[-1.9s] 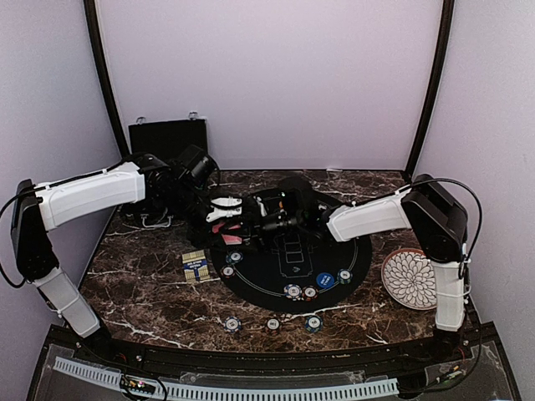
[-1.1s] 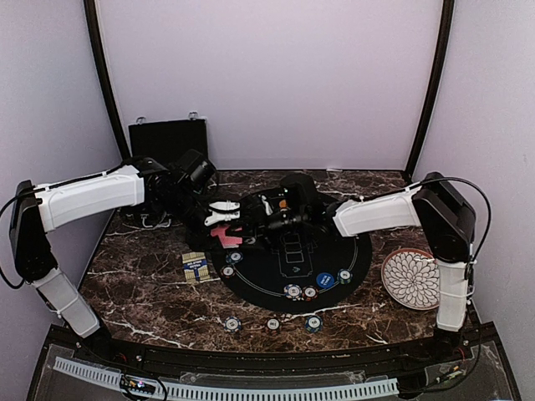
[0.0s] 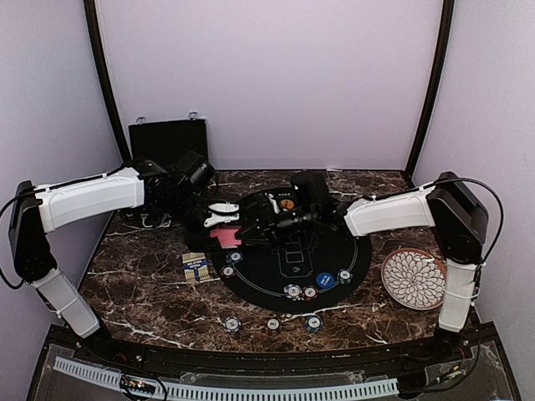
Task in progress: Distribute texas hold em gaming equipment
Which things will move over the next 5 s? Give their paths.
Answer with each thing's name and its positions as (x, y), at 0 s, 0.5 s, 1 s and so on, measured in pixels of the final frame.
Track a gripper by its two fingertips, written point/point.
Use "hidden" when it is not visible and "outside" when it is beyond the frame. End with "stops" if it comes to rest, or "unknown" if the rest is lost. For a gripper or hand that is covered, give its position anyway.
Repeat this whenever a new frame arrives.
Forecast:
red-backed card deck: (224, 236) (223, 236) (223, 236) (222, 236) (218, 239) (217, 237) (217, 236) (216, 236) (216, 236) (219, 229) (222, 225)
red-backed playing card: (227, 236) (228, 234) (232, 234) (243, 230) (257, 224) (250, 225) (241, 225) (235, 227) stops
red-backed playing card: hidden hidden hidden (222, 236) (218, 237) (217, 236) (217, 235) (216, 235) (216, 235) (219, 228) (222, 224)
left gripper: (222, 227)/(217, 241) (221, 227)/(216, 241) (221, 227)/(216, 241) (220, 227)/(215, 241) (216, 230)/(211, 243) (215, 228)/(210, 242) (214, 227)/(209, 240) (214, 227)/(209, 240) (214, 226)/(209, 240) (217, 220)/(212, 234) (219, 216)/(214, 229)
right gripper: (235, 236)/(237, 240) (235, 232)/(239, 240) (243, 234)/(245, 239) (256, 229)/(257, 233) (269, 223)/(270, 226) (260, 224)/(261, 226) (249, 222)/(250, 225) (245, 218)/(248, 224) (253, 209)/(260, 224) (243, 212)/(253, 228) (235, 213)/(246, 229)

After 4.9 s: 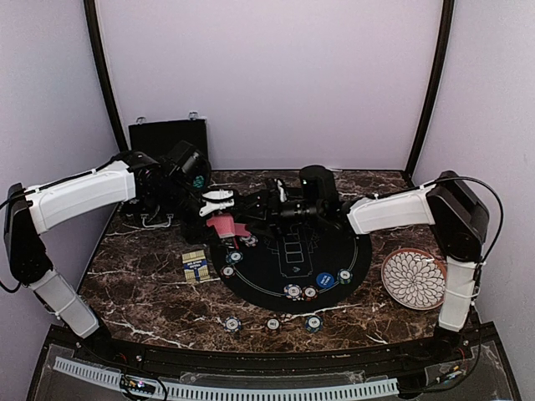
red-backed playing card: (222, 224) (222, 221) (222, 221) (223, 222) (224, 224) (225, 224) (226, 224) (226, 223) (241, 209) (264, 193) (281, 195)
right gripper: (236, 213)/(247, 229) (232, 212)/(242, 230) (224, 211)/(236, 233) (214, 217)/(228, 238) (217, 220)/(229, 239) (227, 220)/(236, 236) (233, 217)/(242, 230) (231, 219)/(240, 229) (248, 208)/(253, 214) (273, 192)/(274, 196) (287, 193)/(289, 196)

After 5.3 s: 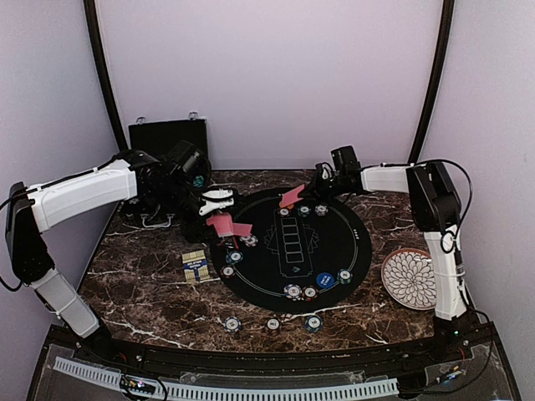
right gripper: (298, 194)/(299, 196) (291, 193)/(294, 198) (285, 192)/(289, 200) (279, 191)/(284, 201) (240, 212)/(253, 228) (225, 218)/(238, 236) (216, 220)/(229, 238) (211, 221)/(223, 240) (215, 221)/(227, 239) (223, 217)/(234, 234) (228, 214)/(239, 228)

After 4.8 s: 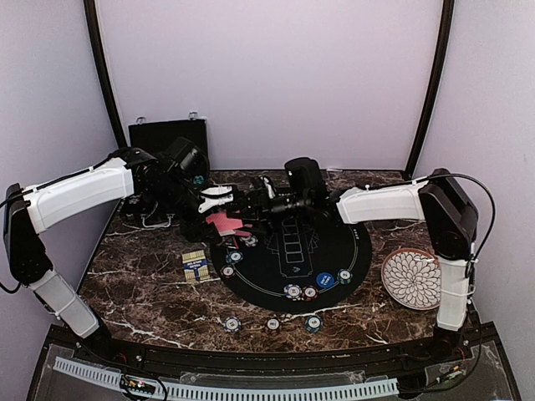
red-backed playing card: (226, 221) (226, 221) (228, 220) (232, 220) (257, 237) (286, 259) (302, 267) (306, 270) stops
right gripper: (227, 214)/(237, 230) (229, 215)/(240, 226) (233, 214)/(239, 220) (238, 212)/(240, 216) (264, 229)/(265, 232) (293, 251)/(295, 254) (308, 260)/(309, 264) (315, 261)/(318, 266) (312, 242)/(317, 251) (288, 220)/(294, 233) (245, 217)/(257, 233)

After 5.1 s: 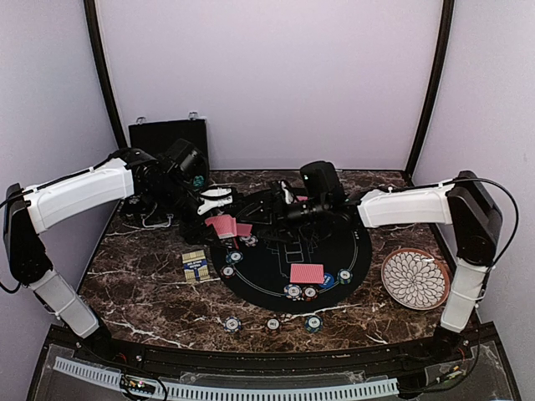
red-backed playing card: (222, 225) (222, 225) (222, 225) (222, 225) (222, 226) (223, 226) (224, 225) (227, 224) (227, 224) (227, 224) (244, 211)
right gripper: (237, 216)/(252, 233) (226, 215)/(241, 235) (213, 220)/(229, 240) (217, 221)/(232, 240) (220, 221)/(235, 239) (224, 220)/(237, 236) (227, 223)/(237, 236) (235, 218)/(243, 228) (236, 219)/(244, 228) (235, 223)/(239, 228) (254, 209)/(255, 212)

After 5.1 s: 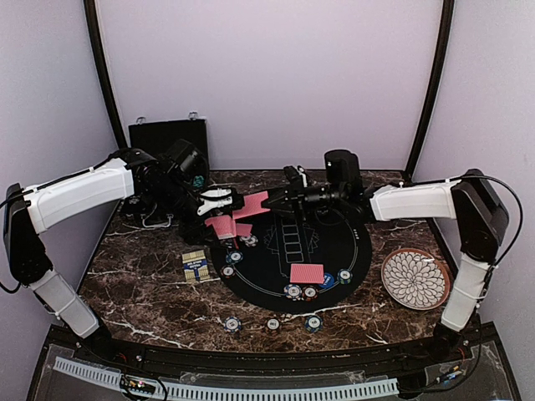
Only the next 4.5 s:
red-backed playing card: (251, 206) (247, 209) (233, 216) (233, 220) stops
right gripper: (261, 203)/(262, 206) (255, 206)/(256, 209) (238, 214)/(241, 217) (239, 216)/(244, 222) (242, 214)/(249, 224) (246, 209)/(254, 221) (237, 211)/(248, 227) (224, 215)/(237, 234) (214, 219)/(228, 239) (215, 223)/(228, 240)

